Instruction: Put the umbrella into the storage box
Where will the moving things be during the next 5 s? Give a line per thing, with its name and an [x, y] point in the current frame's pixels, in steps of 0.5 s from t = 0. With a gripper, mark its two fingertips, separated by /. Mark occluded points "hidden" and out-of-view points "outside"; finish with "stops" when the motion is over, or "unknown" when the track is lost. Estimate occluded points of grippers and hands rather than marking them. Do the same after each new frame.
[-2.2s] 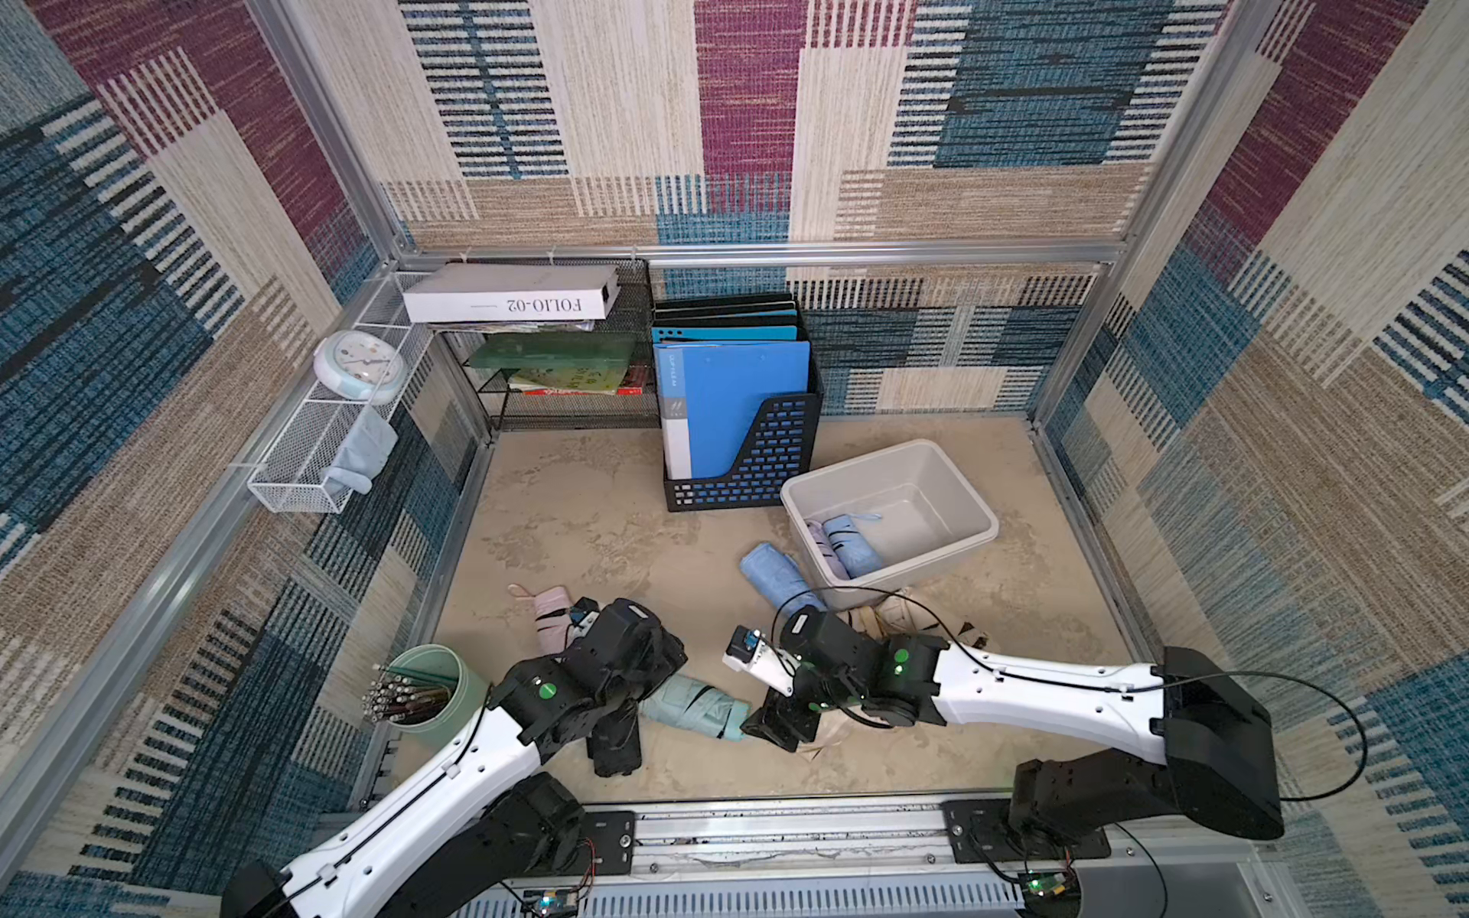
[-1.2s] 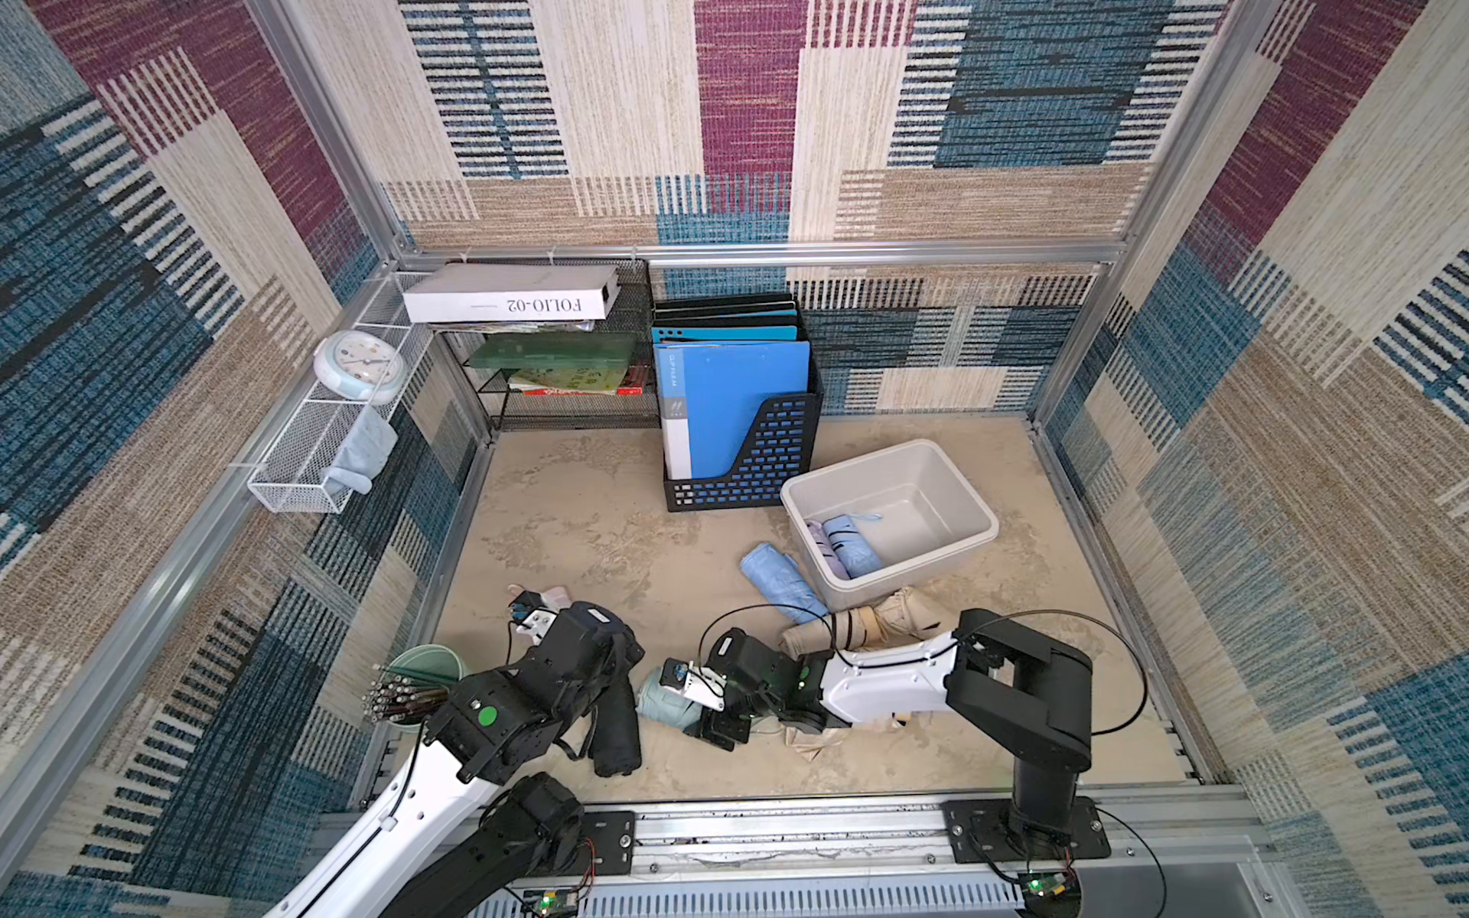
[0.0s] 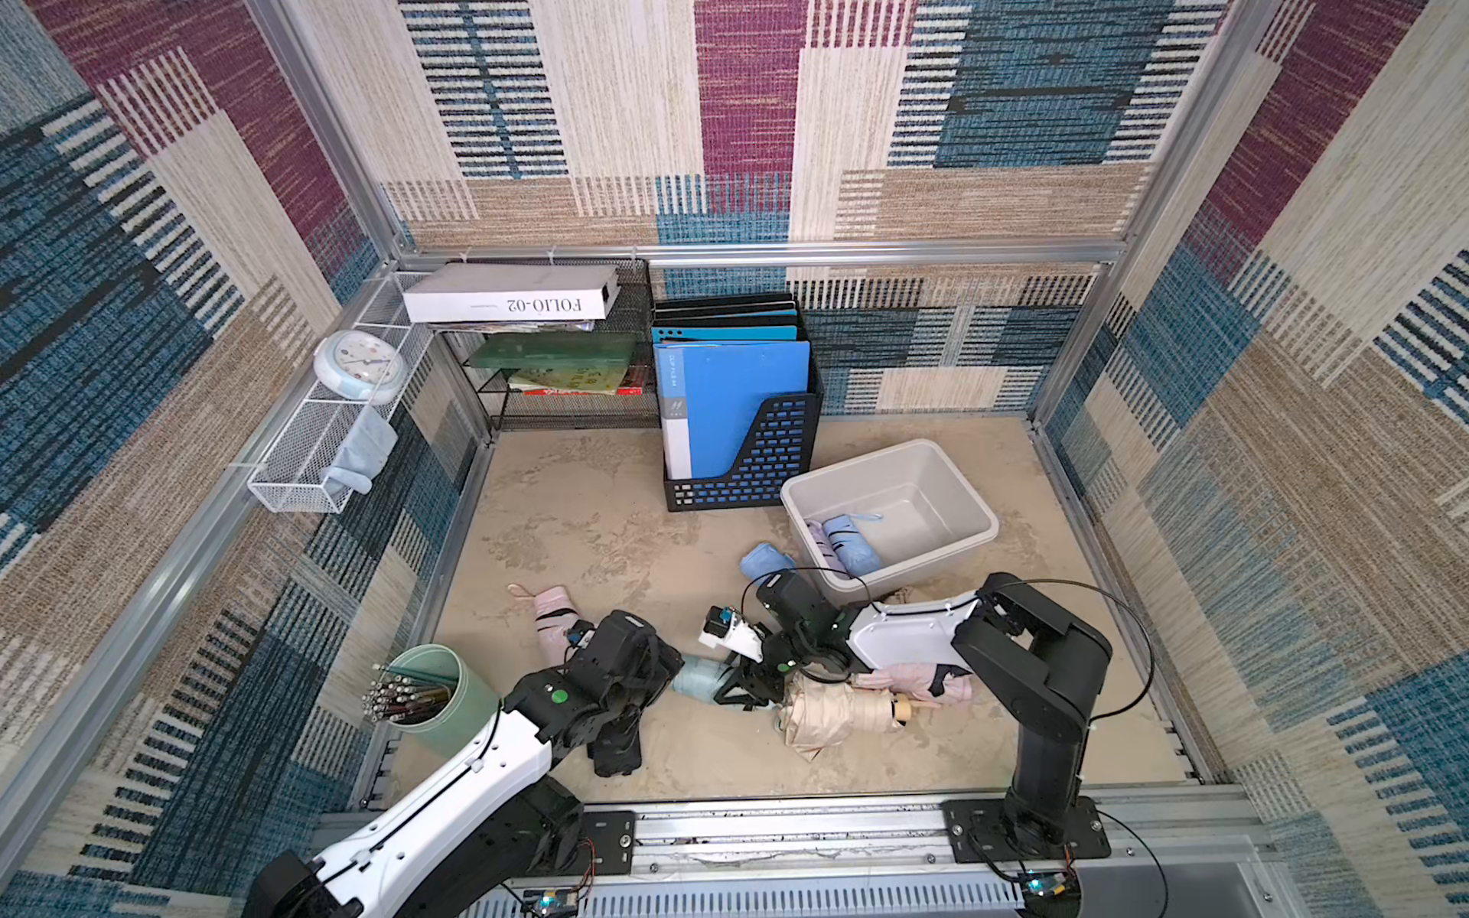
mint green folded umbrella: [723, 682] [728, 677] [725, 675] [733, 590] [741, 505] [759, 447] [773, 431] [771, 427] [769, 422] [819, 436] [900, 443]
robot's left gripper: [643, 699]/[677, 655] [667, 691]/[692, 646] [676, 667]/[688, 642] [683, 622]/[689, 609] [696, 506]/[700, 495] [722, 417]/[727, 410] [737, 411]/[741, 406] [734, 407]/[738, 403] [731, 403]/[734, 397] [728, 441]/[748, 429] [727, 525]/[752, 505]
robot's right gripper: [717, 697]/[721, 674] [710, 688]/[713, 669] [704, 684]/[707, 665] [706, 634]/[715, 597] [769, 498]/[796, 499] [781, 460]/[784, 488] [774, 431]/[769, 457] [766, 409]/[758, 431] [762, 411]/[758, 420] [807, 423]/[807, 432] [878, 441]/[892, 444]

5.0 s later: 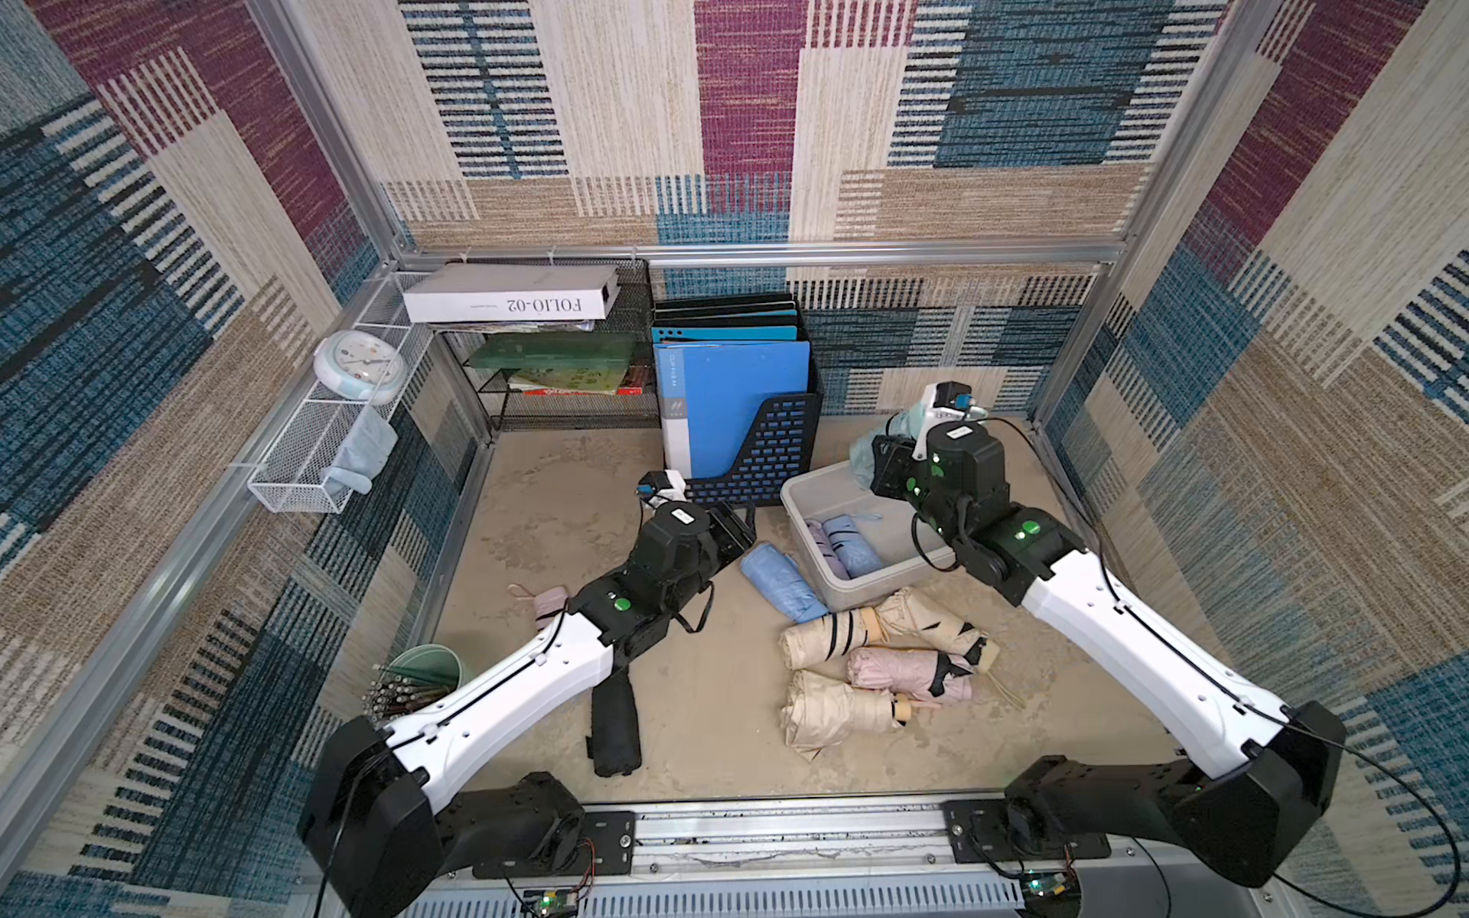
mint green folded umbrella: [900, 443] [891, 480] [895, 517] [895, 536] [901, 541] [916, 542] [920, 544] [920, 544] hidden hidden hidden
robot's left gripper: [726, 525]/[752, 505] [781, 526]/[808, 510] [801, 535]/[822, 525] [808, 529]/[816, 526] [803, 531]/[815, 526] [796, 528]/[816, 522] [766, 532]/[791, 524] [635, 667]/[685, 648] [596, 721]/[659, 697] [591, 706]/[653, 681] [584, 717]/[637, 697]
robot's right gripper: [878, 441]/[892, 444] [877, 479]/[889, 473] [884, 523]/[896, 516] [885, 559]/[896, 554] [882, 566]/[903, 562] [902, 544]/[930, 537] [888, 515]/[917, 513] [849, 510]/[880, 508] [821, 561]/[853, 554] [823, 573]/[854, 566] [822, 572]/[853, 566]

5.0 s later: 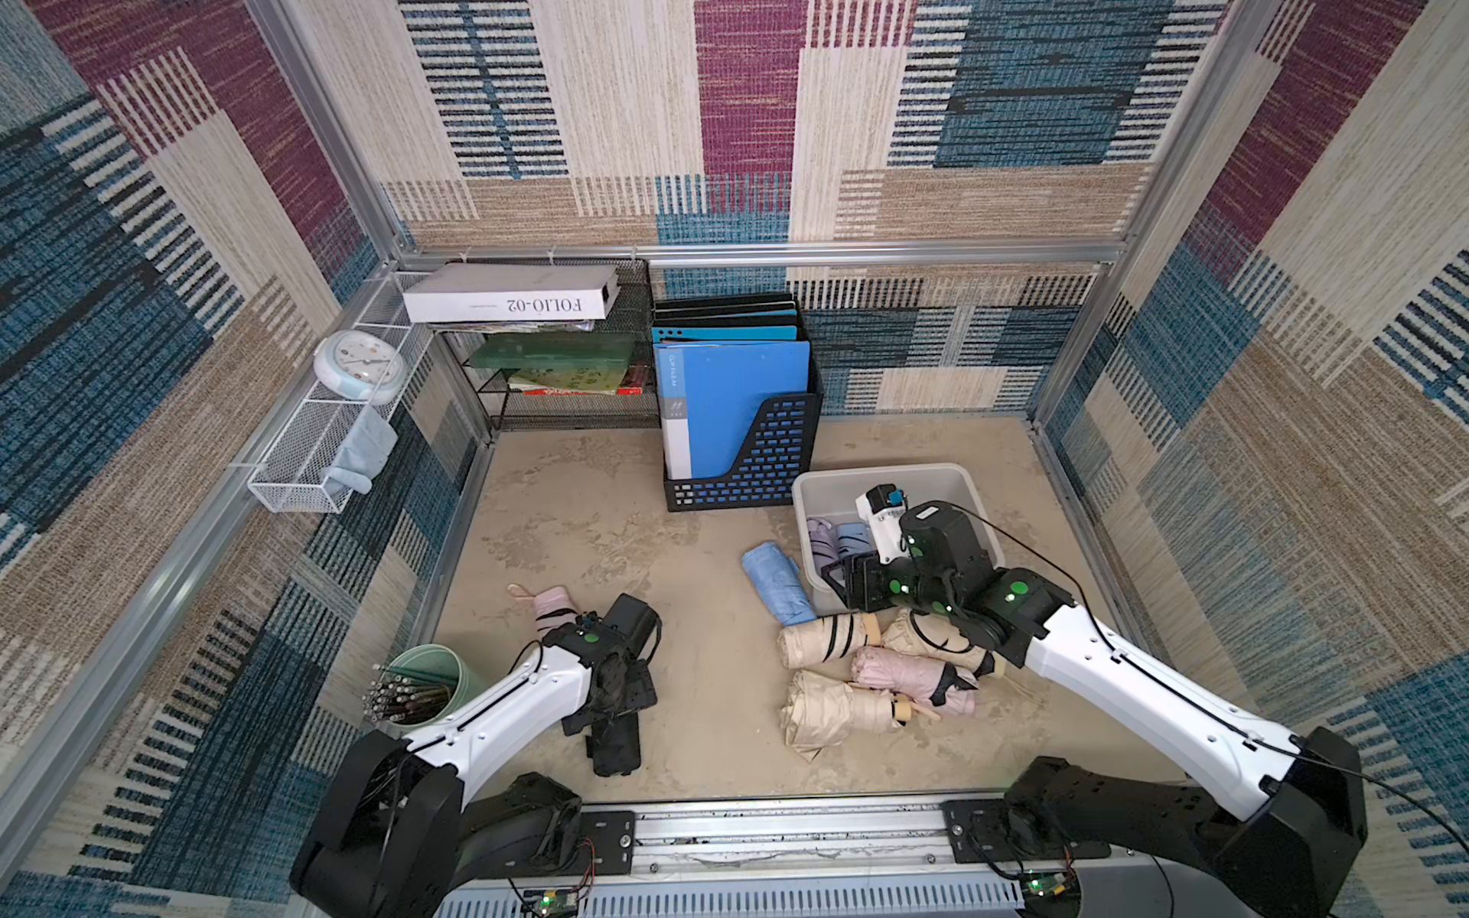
black folded umbrella: [613, 714] [627, 705] [666, 647] [702, 582] [714, 555] [716, 546] [718, 535] [812, 529] [899, 524] [895, 536] [893, 541]
robot's left gripper: [584, 717]/[637, 697] [617, 700]/[643, 691] [655, 628]/[676, 617] [703, 560]/[719, 548] [710, 549]/[725, 536] [711, 542]/[727, 529] [696, 540]/[735, 506] [725, 537]/[763, 507] [784, 543]/[816, 525] [787, 544]/[818, 528] [714, 556]/[750, 533]
robot's right gripper: [822, 572]/[853, 566] [822, 571]/[852, 565] [808, 556]/[836, 549] [734, 584]/[753, 574] [711, 577]/[734, 568] [701, 576]/[724, 565] [716, 557]/[727, 554] [864, 509]/[879, 509] [891, 544]/[906, 543] [881, 559]/[906, 558] [894, 551]/[913, 550]

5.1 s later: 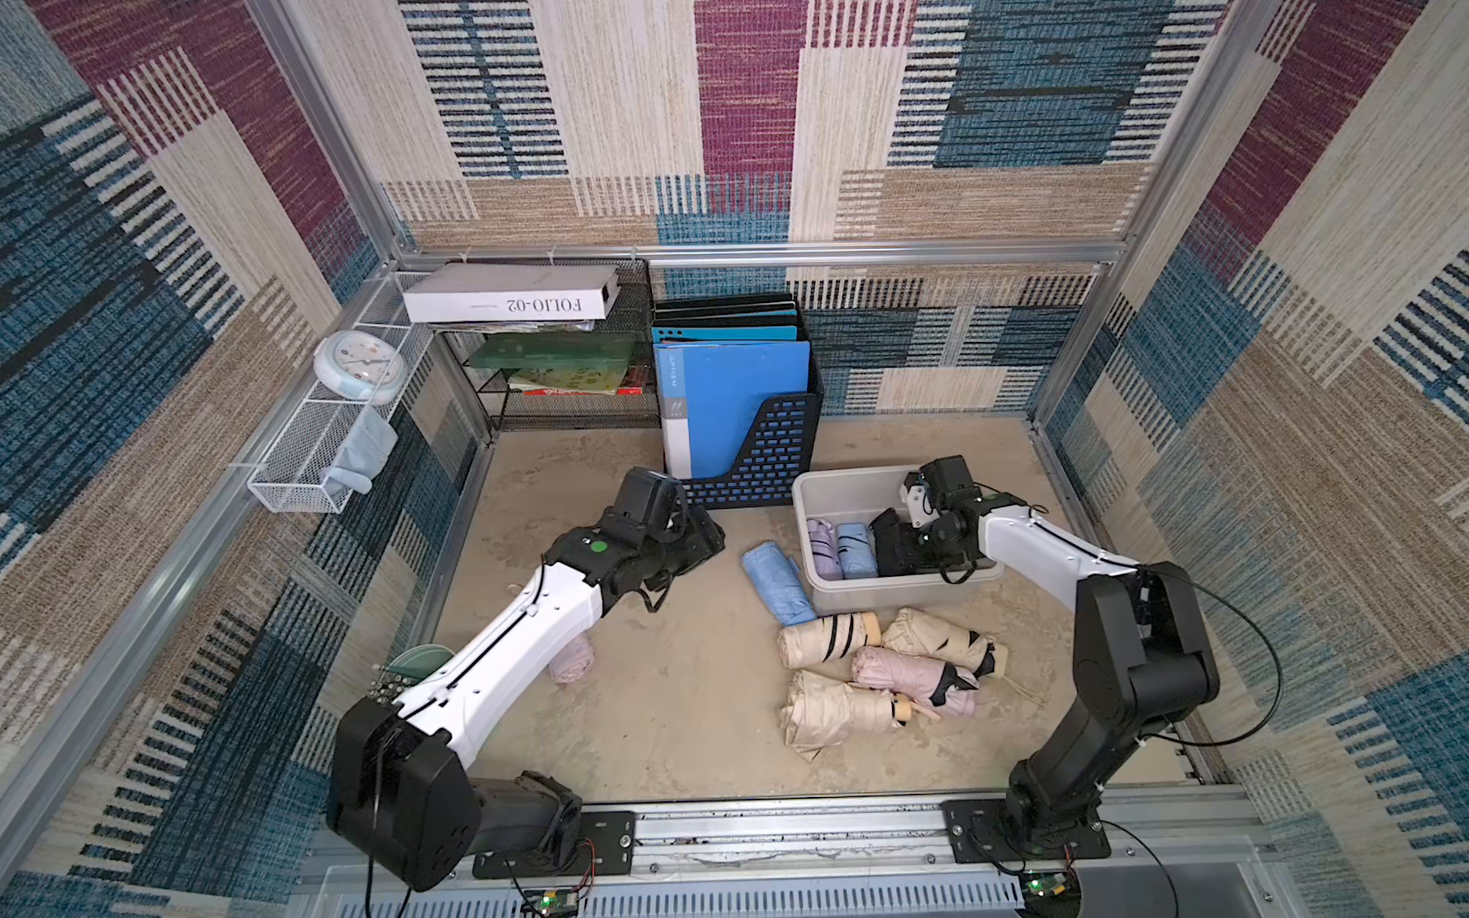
light pink folded umbrella: [560, 633] [560, 633] [561, 632] [568, 628] [588, 615] hidden [788, 522] [827, 520] [837, 515] [859, 504] [869, 508]
robot's left gripper: [683, 560]/[722, 534] [569, 625]/[628, 593] [543, 648]/[603, 623] [563, 658]/[602, 642] [614, 647]/[630, 641] [689, 597]/[704, 593] [806, 554]/[814, 557] [835, 559]/[840, 565] [832, 552]/[843, 566] [796, 539]/[830, 542] [804, 552]/[830, 545]
robot's right gripper: [893, 556]/[909, 556] [893, 513]/[927, 514] [883, 509]/[912, 514] [885, 509]/[913, 512] [885, 513]/[911, 516] [846, 520]/[870, 521] [801, 526]/[809, 518] [818, 524]/[817, 512] [816, 512]/[815, 507] [852, 467]/[862, 468] [860, 511]/[873, 510]

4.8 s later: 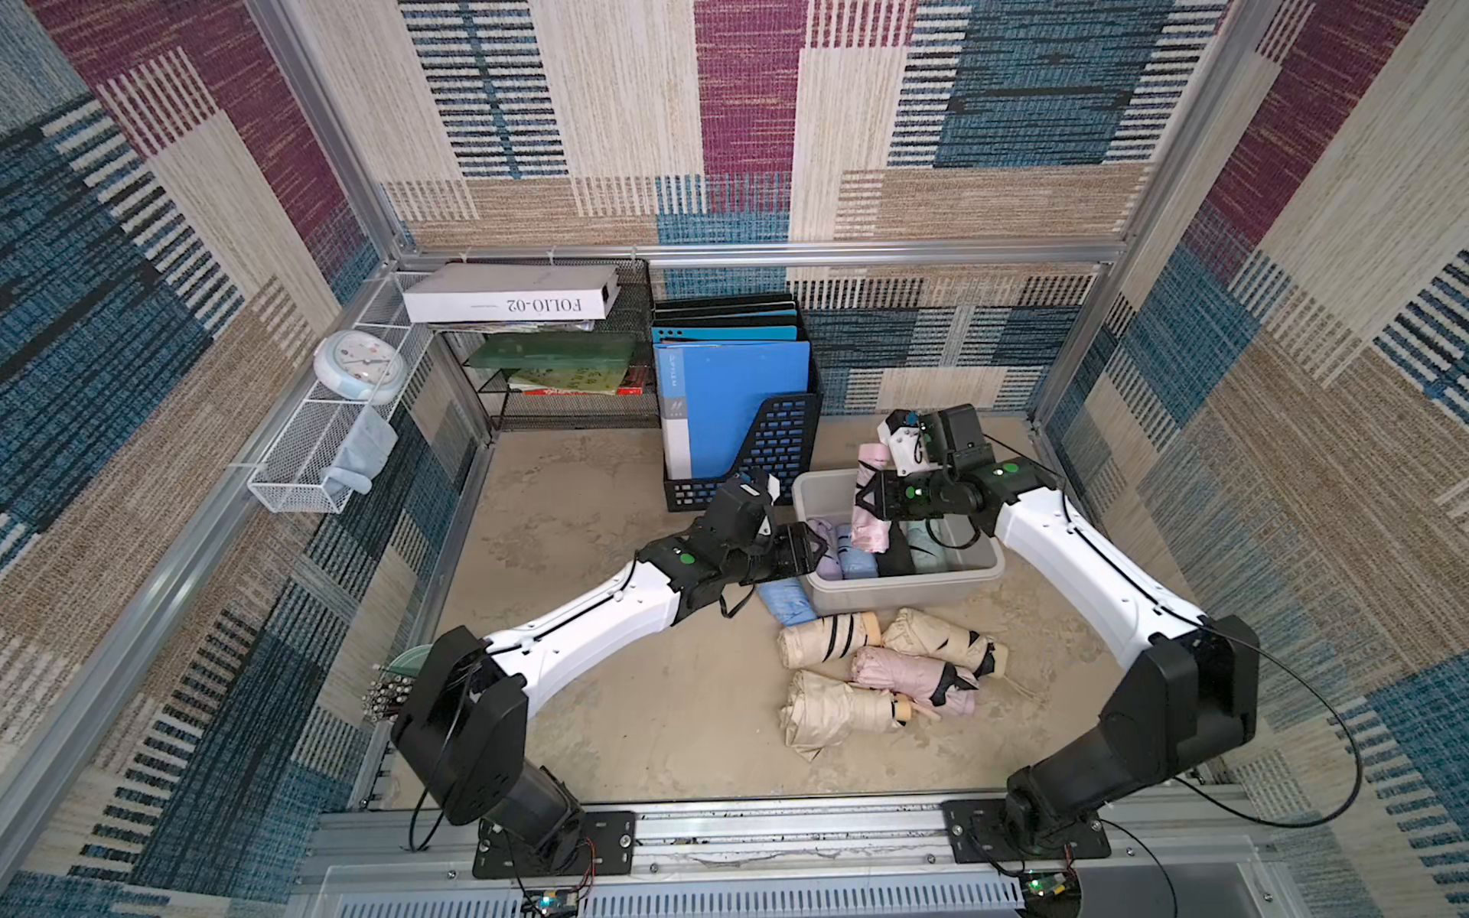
light pink folded umbrella: [872, 498] [863, 523] [847, 535] stops
blue folded umbrella: [778, 583] [778, 583] [778, 583] [778, 583] [778, 583] [778, 583] [778, 583] [741, 599] [721, 624] [730, 617] [731, 614]
robot's left gripper: [793, 554]/[827, 546] [816, 548]/[832, 544] [816, 553]/[833, 549] [796, 540]/[826, 533] [745, 576]/[780, 557] [750, 593]/[788, 570] [757, 592]/[789, 575] [720, 600]/[740, 588] [693, 620]/[736, 603] [711, 634]/[750, 618] [720, 624]/[742, 614]
robot's right gripper: [858, 499]/[871, 499] [850, 530]/[862, 529] [832, 550]/[843, 550] [845, 546]/[861, 546] [850, 517]/[878, 517] [878, 519]/[909, 519] [882, 519]/[913, 520] [881, 518]/[912, 519] [874, 523]/[903, 523] stops

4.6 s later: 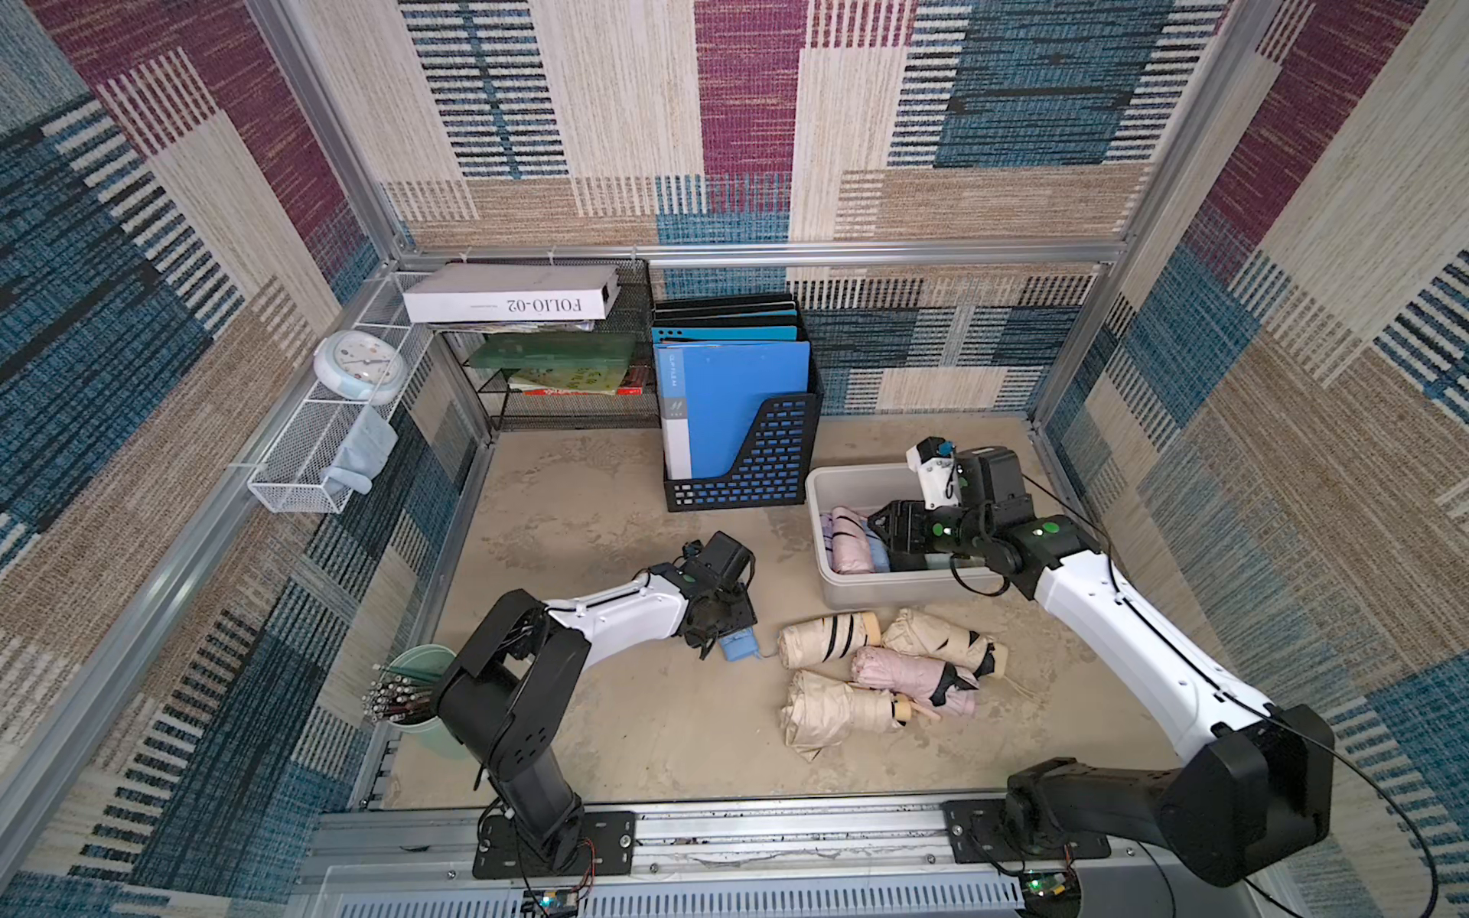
blue folded umbrella: [732, 615] [730, 613] [728, 611] [747, 586] [775, 576] [800, 594] [813, 595] [817, 589] [820, 586] [824, 562] [879, 514]
robot's left gripper: [714, 630]/[747, 616] [717, 625]/[739, 615] [708, 626]/[731, 620] [729, 588]/[749, 592] [749, 568]/[759, 588] [770, 570]/[767, 592] [790, 563]/[784, 581] [797, 554]/[790, 571] [799, 553]/[792, 570] [799, 505]/[786, 570] [756, 499]/[787, 564]
robot's right gripper: [868, 522]/[898, 522] [866, 523]/[895, 524] [866, 520]/[895, 519] [859, 517]/[886, 507] [837, 529]/[861, 504] [815, 565]/[836, 543] [807, 587]/[835, 568] [795, 597]/[819, 585] [798, 596]/[809, 591] [811, 573]/[824, 570] [867, 529]/[887, 528]

